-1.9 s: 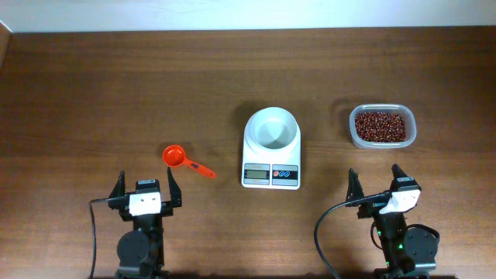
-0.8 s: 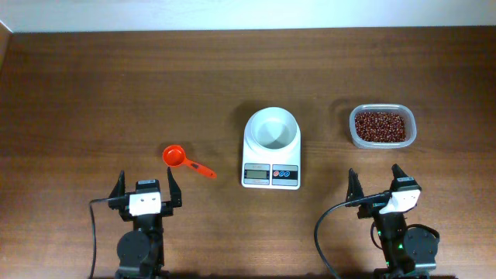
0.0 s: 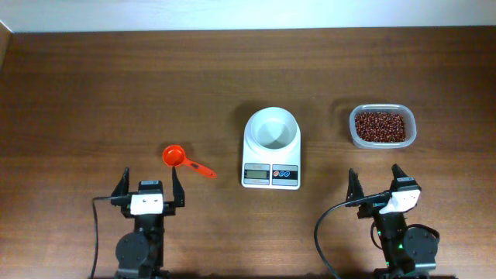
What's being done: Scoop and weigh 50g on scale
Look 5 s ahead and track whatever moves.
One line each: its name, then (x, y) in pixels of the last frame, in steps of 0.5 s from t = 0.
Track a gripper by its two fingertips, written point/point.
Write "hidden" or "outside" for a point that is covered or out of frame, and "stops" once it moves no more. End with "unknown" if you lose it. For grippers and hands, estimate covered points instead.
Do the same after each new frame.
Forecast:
orange measuring scoop: (186, 160) (186, 160) (186, 160) (186, 160) (186, 160) (185, 160) (185, 159) (184, 159) (184, 156) (185, 150) (183, 146)
robot's left gripper: (129, 168)/(173, 167) (116, 162)/(163, 158) (106, 142)/(155, 135) (155, 126)/(194, 128) (151, 158)/(171, 147) (160, 167)/(172, 156) (166, 165)/(171, 160) (168, 162)/(168, 162) (157, 151)/(157, 150) (164, 158)/(164, 158) (162, 152)/(162, 152)

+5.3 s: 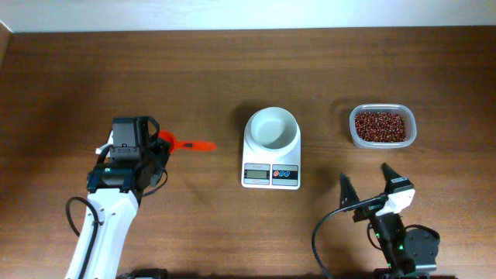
orange measuring scoop: (181, 143) (182, 144) (182, 145) (188, 160) (222, 174) (239, 179) (242, 179) (253, 174) (265, 168) (277, 163) (345, 123)
robot's left gripper: (160, 152)/(161, 152) (161, 155)/(161, 155) (161, 155)/(161, 155) (169, 169)/(169, 169) (203, 178)/(203, 178) (218, 183)/(218, 182) (221, 182)/(221, 182) (220, 185)/(220, 185) (214, 192)/(225, 178) (186, 177)/(207, 149) (261, 169)/(261, 169)
robot's right gripper: (343, 174)/(381, 165) (351, 168)/(345, 180) (340, 167)/(350, 177) (284, 169)/(295, 173) (246, 184)/(256, 182) (245, 182)/(252, 180) (244, 185)/(248, 184) (244, 184)/(247, 184) (245, 189)/(245, 189) (287, 174)/(287, 174) (352, 140)/(352, 140)

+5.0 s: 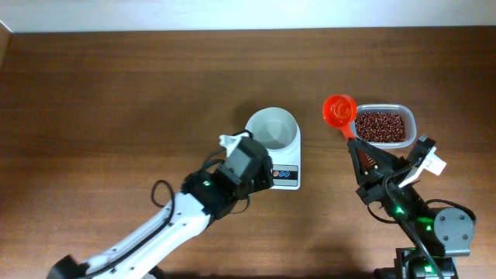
orange measuring scoop: (345, 123) (344, 122) (343, 121) (342, 119) (342, 119) (339, 123) (326, 138) (335, 144) (351, 145) hidden hidden
robot's left gripper: (261, 169)/(261, 169) (277, 173)/(277, 173) (276, 172)/(276, 172) (277, 172)/(277, 172) (279, 176)/(279, 176) (217, 175)/(257, 186) (213, 166)/(242, 196) (201, 159)/(229, 192) (205, 158)/(229, 194) stops
robot's right gripper: (352, 140)/(352, 140) (352, 138)/(352, 138) (349, 134)/(349, 134) (349, 134)/(349, 134) (349, 133)/(349, 133) (349, 133)/(349, 133) (336, 148)/(336, 148) (334, 157)/(334, 157) (356, 152)/(357, 152) (394, 149)/(395, 149) (397, 130)/(397, 130)

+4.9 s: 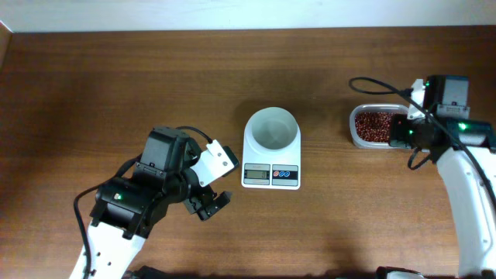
orange measuring scoop: hidden hidden (389, 127) (402, 130) (398, 129) (362, 122) (318, 122) (304, 125) (291, 128) (289, 125) (317, 108)
robot's right gripper: (401, 131)/(402, 131) (402, 129)/(402, 129) (383, 131)/(383, 131) (407, 132)/(407, 132) (416, 135)/(416, 135) (371, 125)/(371, 125) (320, 124)/(320, 124) (297, 124)/(297, 124) (298, 128)/(298, 128) (292, 128)/(292, 127) (313, 116)/(313, 116)

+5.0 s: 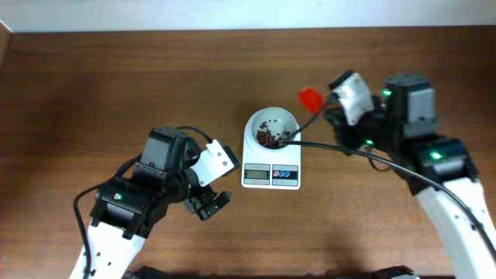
orange measuring scoop: (319, 107) hidden (387, 132) (391, 132) (387, 132) (378, 129) (369, 123) (360, 118) (308, 126) (298, 119) (288, 125)
robot's right gripper: (323, 115)/(323, 115) (396, 126)/(397, 126) (384, 137)/(384, 137) (404, 136)/(404, 136) (390, 136)/(390, 136) (401, 134)/(401, 134) (410, 134)/(410, 134) (371, 124)/(371, 124) (321, 131)/(321, 131) (308, 124)/(308, 124) (299, 128)/(299, 128)

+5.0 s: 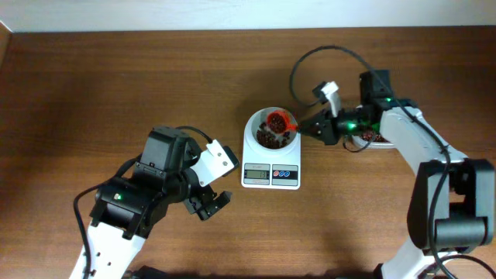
orange measuring scoop: (288, 125) (294, 123) (295, 121) (293, 123) (290, 123) (355, 112) (400, 114) (400, 126) (334, 117) (291, 128) (289, 119)
robot's right gripper: (299, 128)/(299, 128) (302, 126)/(302, 126) (301, 123)/(301, 123) (298, 126)/(298, 126) (300, 123)/(301, 123) (327, 105)/(327, 105) (381, 137)/(381, 137) (405, 131)/(405, 131) (344, 123)/(344, 123) (299, 131)/(299, 131) (295, 123)/(295, 123)

